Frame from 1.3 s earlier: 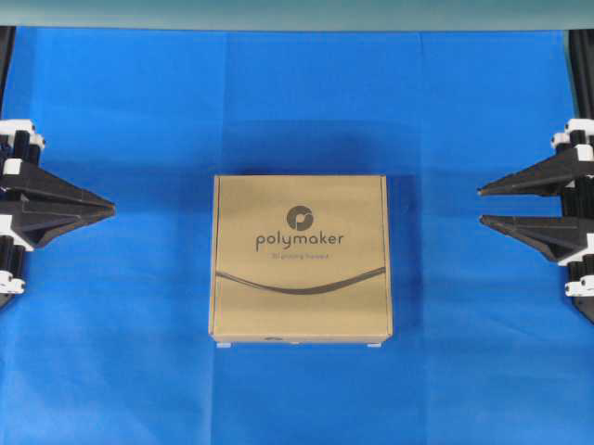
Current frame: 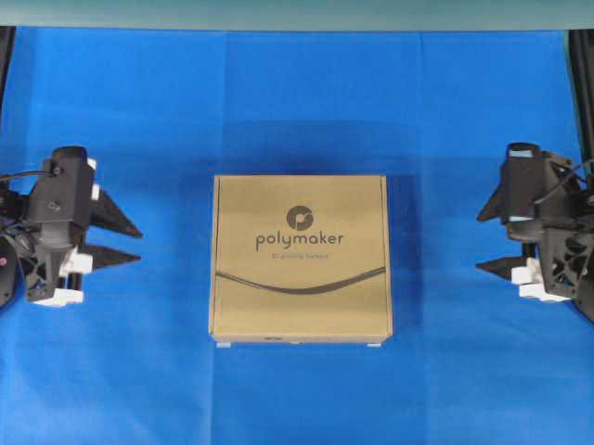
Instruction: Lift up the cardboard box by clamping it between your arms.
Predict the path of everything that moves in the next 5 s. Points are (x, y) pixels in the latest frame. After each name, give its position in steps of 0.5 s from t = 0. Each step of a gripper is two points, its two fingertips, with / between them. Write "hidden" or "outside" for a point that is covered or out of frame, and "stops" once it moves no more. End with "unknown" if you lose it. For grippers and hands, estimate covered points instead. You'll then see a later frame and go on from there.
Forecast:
brown Polymaker cardboard box: (301, 259) (301, 259) (301, 259) (301, 259) (301, 259) (300, 249) (302, 221) (305, 193) (306, 192) (306, 215) (303, 240)
left gripper: (142, 235)/(141, 258) (159, 228)/(157, 277) (189, 224)/(191, 272) (201, 226)/(202, 273) (213, 228)/(212, 275) (208, 216)/(206, 266) (194, 176)/(191, 237) (179, 137)/(175, 208) (182, 135)/(177, 205) (196, 168)/(192, 229) (208, 202)/(205, 254)
right gripper: (476, 219)/(475, 265) (465, 223)/(461, 268) (423, 230)/(422, 273) (407, 231)/(407, 275) (390, 232)/(392, 276) (393, 221)/(395, 268) (412, 184)/(416, 241) (432, 147)/(436, 214) (432, 147)/(437, 214) (416, 177)/(420, 236) (399, 209)/(401, 259)

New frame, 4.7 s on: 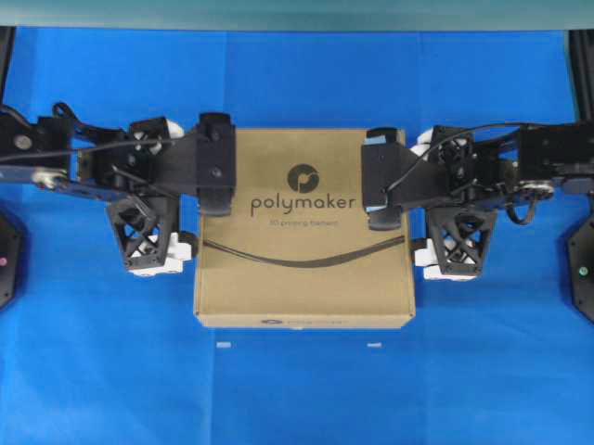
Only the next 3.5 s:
brown Polymaker cardboard box: (304, 229) (302, 248) (300, 257) stops
left gripper: (203, 188)/(200, 244) (212, 212)/(209, 262) (216, 224)/(213, 271) (219, 224)/(216, 271) (205, 223)/(204, 269) (181, 214)/(182, 264) (179, 210)/(178, 263) (185, 199)/(183, 256)
right gripper: (407, 195)/(409, 248) (394, 220)/(395, 267) (387, 232)/(388, 277) (392, 232)/(394, 277) (404, 229)/(403, 274) (425, 223)/(420, 266) (441, 207)/(437, 253) (463, 191)/(461, 240)

